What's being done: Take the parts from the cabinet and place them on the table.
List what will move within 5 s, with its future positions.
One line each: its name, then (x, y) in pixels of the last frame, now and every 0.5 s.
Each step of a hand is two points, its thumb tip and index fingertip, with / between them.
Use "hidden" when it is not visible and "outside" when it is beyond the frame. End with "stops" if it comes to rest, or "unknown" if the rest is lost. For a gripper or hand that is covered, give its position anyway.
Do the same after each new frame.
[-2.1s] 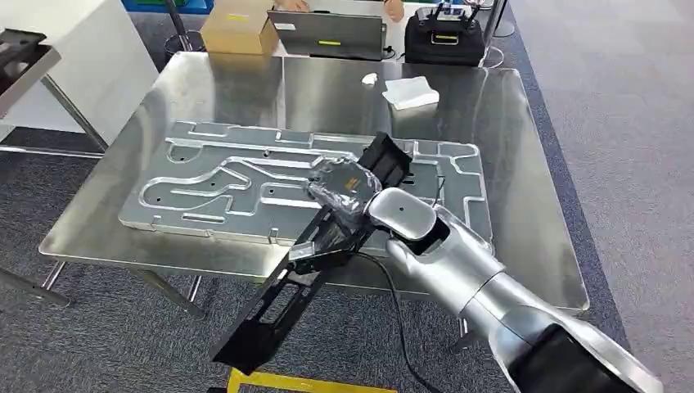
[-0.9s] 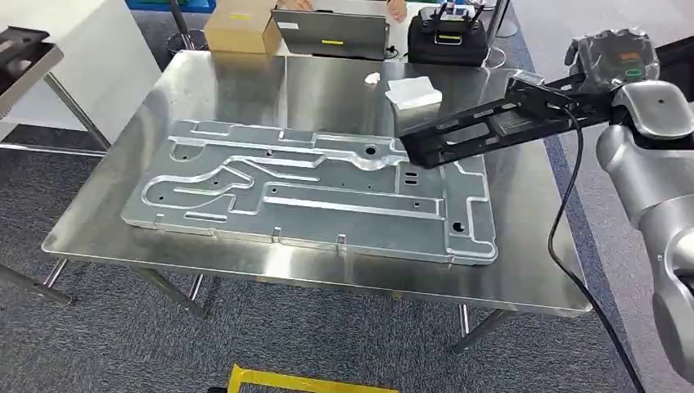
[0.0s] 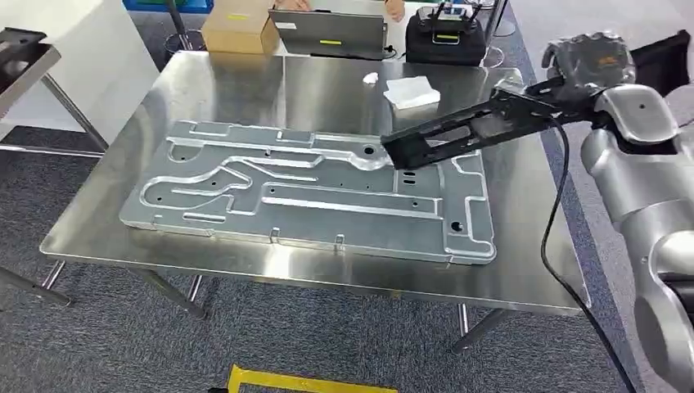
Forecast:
black plastic license plate bracket: (539, 109) (367, 163) (347, 172) (331, 185) (333, 186) (335, 186) (329, 192) (329, 197) (334, 195) (334, 201) (332, 209)
five-fingered robot hand: (540, 96)/(545, 65) (391, 166)/(378, 131) (365, 180)/(355, 147) (354, 187)/(337, 157) (355, 186)/(340, 158) (358, 185)/(343, 158) (357, 187)/(339, 159) (360, 188)/(340, 157) (364, 187)/(343, 155) (366, 195)/(348, 163) (364, 207)/(349, 168)
human hand on the left: (308, 9)/(301, 12) (312, 8)/(306, 11) (312, 8)/(306, 11) (312, 8)/(306, 11) (312, 8)/(306, 11) (314, 9)/(308, 12) (314, 16)/(306, 21) (314, 24)/(306, 29) (320, 21)/(314, 26) stops
human hand on the right: (388, 13)/(395, 21) (391, 13)/(398, 21) (391, 13)/(398, 21) (391, 13)/(398, 21) (391, 13)/(398, 21) (394, 14)/(400, 22) (394, 20)/(401, 29) (394, 27)/(401, 36) (400, 26)/(408, 35) stops

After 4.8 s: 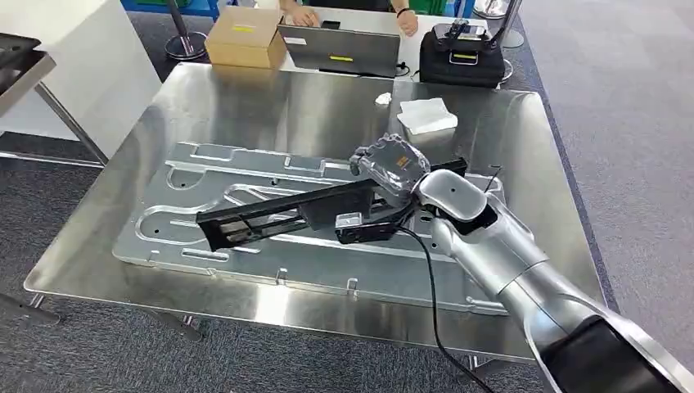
black plastic license plate bracket: (334, 205) (329, 215) (323, 225) (320, 237) (326, 258) (328, 289) (327, 304) (327, 304) (327, 303) (307, 276) (323, 245)
five-fingered robot hand: (368, 203)/(352, 169) (359, 212)/(345, 167) (350, 221)/(337, 165) (343, 227)/(331, 162) (343, 221)/(333, 156) (382, 187)/(389, 129) (411, 173)/(426, 119) (409, 185)/(422, 130) (404, 194)/(416, 138) (439, 120)/(459, 62) (461, 79)/(490, 19)
human hand on the right: (399, 26)/(407, 35) (399, 26)/(407, 35) (399, 26)/(407, 35) (399, 26)/(407, 35) (399, 26)/(407, 35) (399, 26)/(407, 35) (399, 26)/(407, 35) (399, 26)/(407, 35) (401, 28)/(409, 37) (389, 20)/(397, 28) (395, 13)/(402, 20)

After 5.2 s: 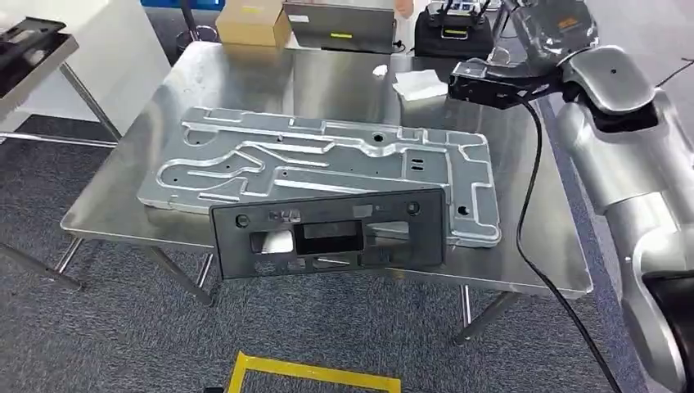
black plastic license plate bracket: (330, 232) (339, 200) (347, 167) (359, 139) (369, 131) (360, 127) (360, 127) (357, 125) (348, 120) (363, 119) (400, 121)
five-fingered robot hand: (470, 62)/(503, 2) (483, 86)/(511, 22) (497, 109)/(518, 42) (501, 150)/(517, 81) (463, 247)/(475, 191) (437, 295)/(444, 248) outside outside outside outside outside

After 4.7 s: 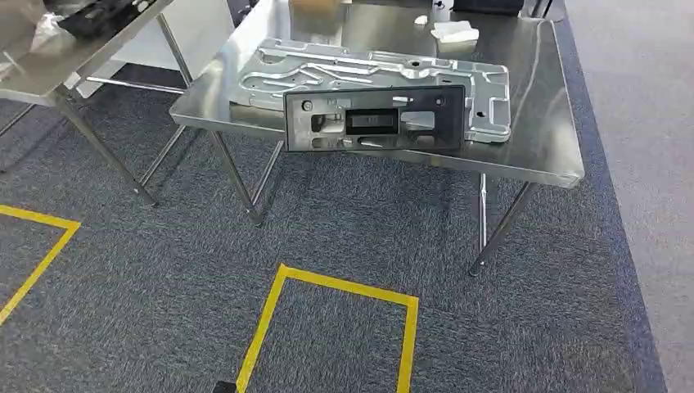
black plastic license plate bracket: (374, 118) (418, 123) (490, 145) (542, 162) (593, 195) (644, 228) (674, 248) hidden hidden hidden hidden

